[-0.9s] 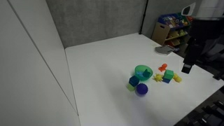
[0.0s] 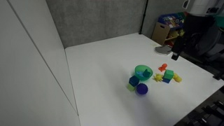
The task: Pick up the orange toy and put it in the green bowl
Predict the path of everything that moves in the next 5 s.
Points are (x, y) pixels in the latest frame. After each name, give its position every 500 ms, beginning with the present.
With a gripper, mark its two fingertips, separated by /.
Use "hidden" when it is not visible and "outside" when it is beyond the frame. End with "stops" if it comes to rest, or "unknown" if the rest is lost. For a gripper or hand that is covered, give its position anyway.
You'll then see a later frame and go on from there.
orange toy: (163, 68) (163, 68) (163, 68) (163, 68) (163, 68) (163, 68) (163, 68) (163, 67) (163, 67) (158, 61) (151, 60)
gripper: (187, 53)/(175, 59) (180, 50)/(168, 53) (175, 50)/(163, 51) (172, 55)/(160, 56) (171, 57)/(159, 58) (173, 58)/(162, 58) (173, 62)/(162, 61) (170, 65)/(160, 64) (168, 67)/(162, 66) (162, 60)/(158, 60) (154, 59)/(150, 58)

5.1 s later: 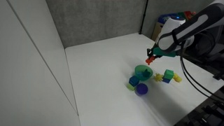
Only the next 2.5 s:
orange toy: (150, 61) (147, 68) (141, 68) stops
gripper: (153, 60)/(149, 59) (154, 63)/(147, 62) (157, 60)/(147, 59) (166, 54)/(155, 54) (181, 51)/(169, 53) (201, 42)/(188, 45)

